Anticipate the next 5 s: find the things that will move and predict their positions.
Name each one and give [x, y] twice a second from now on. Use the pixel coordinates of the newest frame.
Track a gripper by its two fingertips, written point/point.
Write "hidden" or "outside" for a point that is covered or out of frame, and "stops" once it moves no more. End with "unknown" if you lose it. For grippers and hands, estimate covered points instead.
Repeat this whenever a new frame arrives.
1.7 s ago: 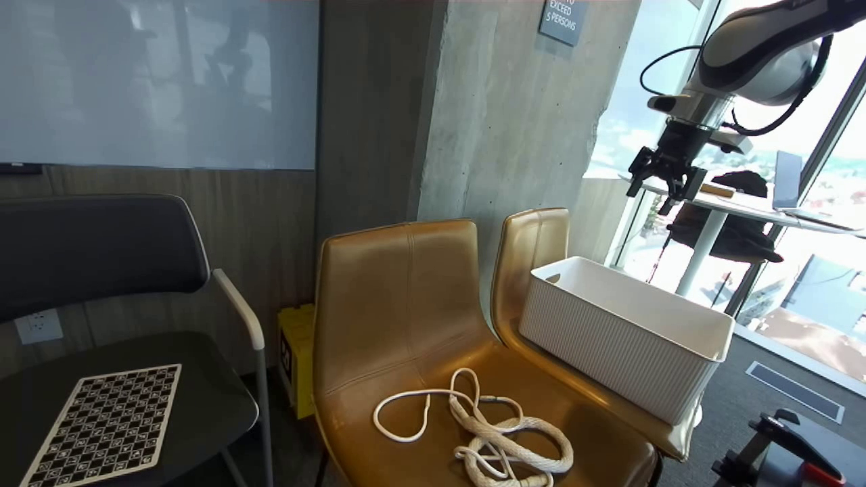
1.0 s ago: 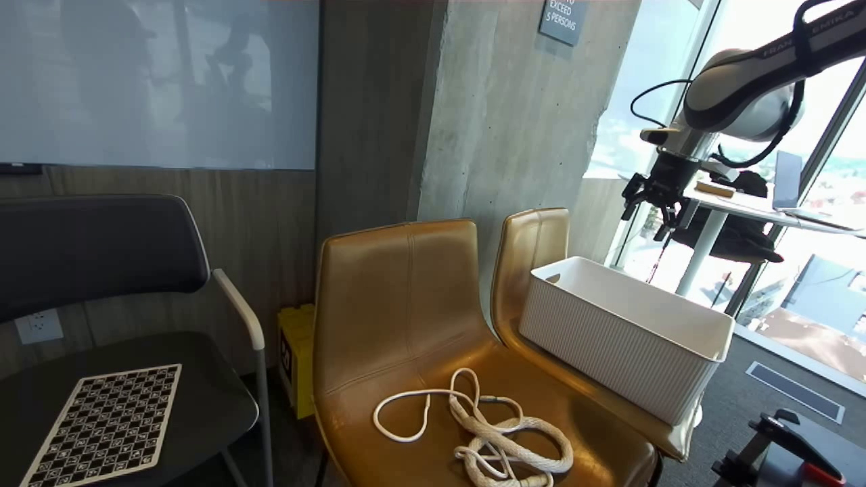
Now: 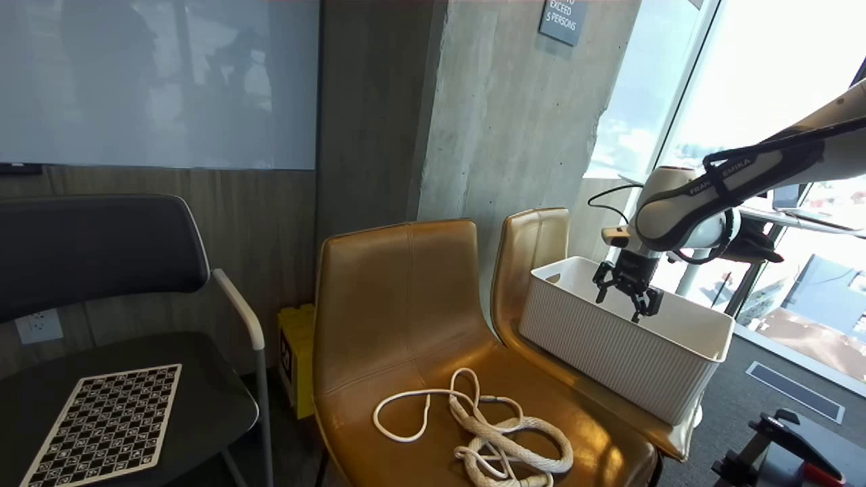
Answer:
thick white braided rope: hidden hidden hidden hidden hidden [583, 308] [578, 286] [568, 272] [557, 261] [532, 245] [474, 249]
short thin white cord: hidden hidden hidden hidden hidden hidden [579, 266] [567, 259] [551, 244] [521, 226] [472, 230]
gripper: [601, 303]/[633, 324] [587, 321]/[617, 340] [584, 320]/[613, 336] [588, 323]/[601, 331] [595, 328]/[595, 328] [586, 306]/[586, 306] [585, 270]/[585, 270] [572, 247]/[572, 247] [563, 233]/[563, 233] [531, 202]/[531, 203] [484, 168]/[484, 168]

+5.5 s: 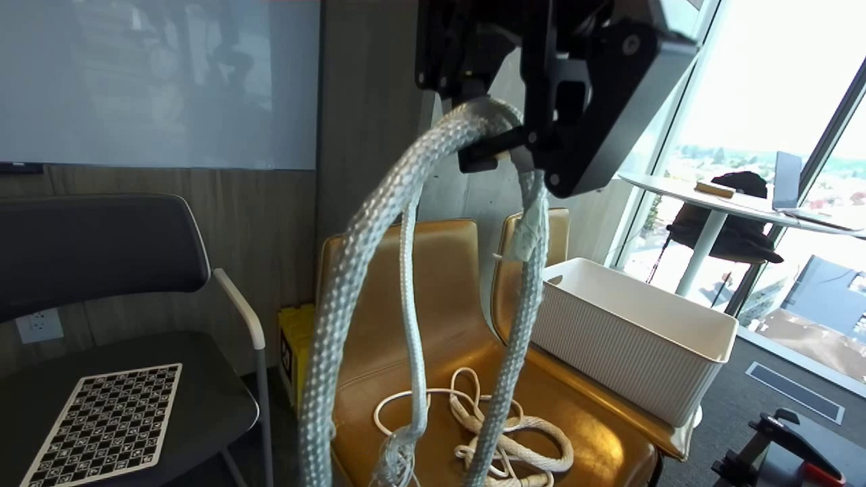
thick white braided rope: [419, 325] [480, 363] [508, 398] [524, 412] [518, 394] [495, 403] [474, 417] stops
short thin white cord: [444, 277] [492, 315] [528, 365] [546, 380] [528, 337] [495, 354] [468, 388] stops
gripper: [473, 180]/[474, 181] [525, 265]/[525, 265] [565, 346]/[565, 346] [568, 343]/[568, 343] [542, 304]/[542, 305] [521, 303]/[530, 318] [534, 289]/[562, 326] [576, 275]/[620, 307] [618, 255]/[664, 278] [623, 250]/[669, 272] [617, 268]/[659, 289]

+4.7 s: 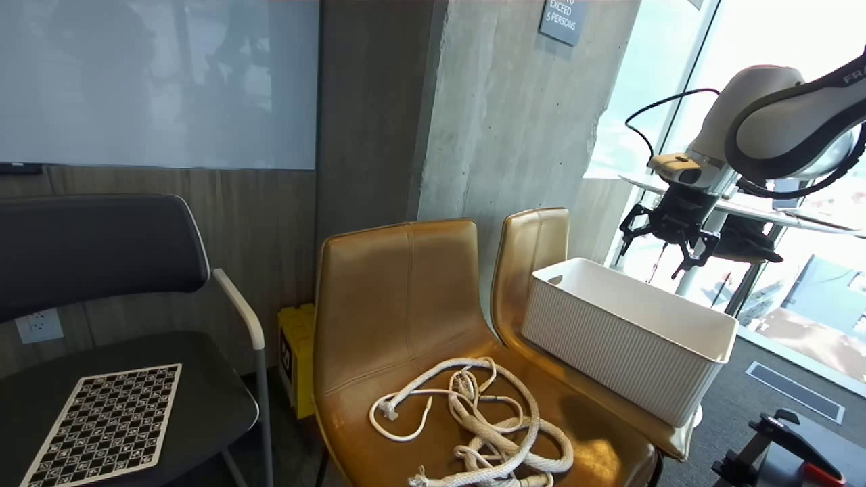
thin white rope with frayed ends: hidden hidden hidden hidden hidden hidden hidden hidden hidden [579, 286] [570, 270]
gripper: [625, 256]/[670, 277] [607, 277]/[646, 297] [591, 299]/[626, 316] [584, 310]/[617, 326] [581, 332]/[614, 347] [583, 335]/[608, 347] [593, 340]/[599, 343] [592, 337]/[595, 338] [584, 289]/[587, 291] [581, 265]/[585, 267] [571, 241]/[574, 243]

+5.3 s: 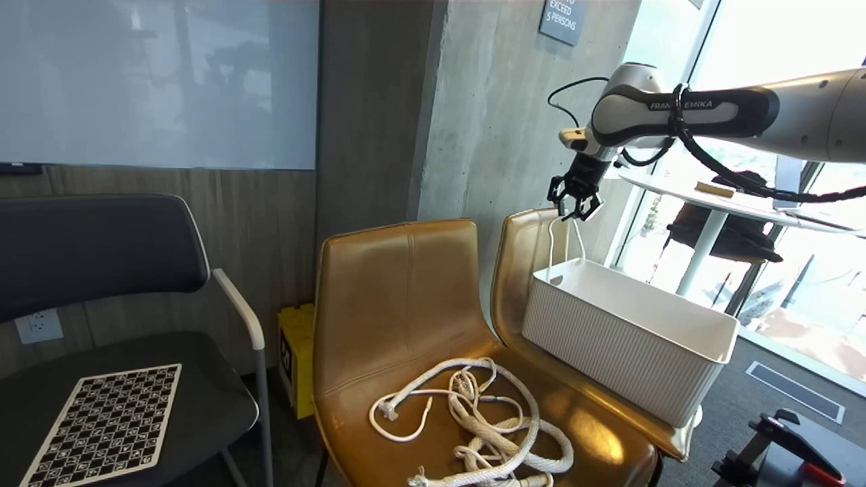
thin white rope with frayed ends: [564, 257] [545, 252] [518, 254] [440, 330] [407, 393] [416, 386] [441, 349] [461, 352] [474, 384] [484, 410] [484, 410]
gripper: [561, 222]/[564, 224] [539, 220]/[543, 222] [509, 222]/[514, 224] [469, 259]/[476, 260] [420, 329]/[426, 331] [426, 328]/[430, 331] [464, 275]/[467, 278] [510, 225]/[513, 227] [523, 211]/[534, 218] [481, 196]/[505, 214] [436, 224]/[472, 244]

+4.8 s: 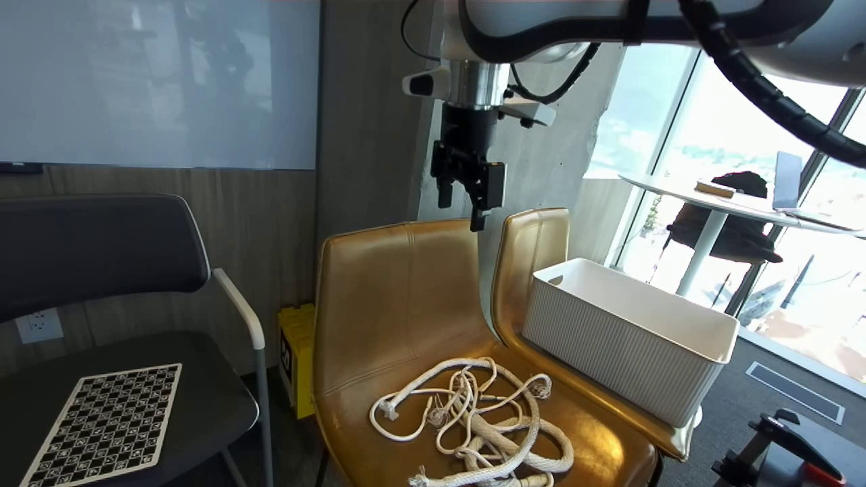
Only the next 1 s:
gripper: [448, 207]/[478, 228] [434, 245]/[478, 260] [439, 251]/[486, 264]

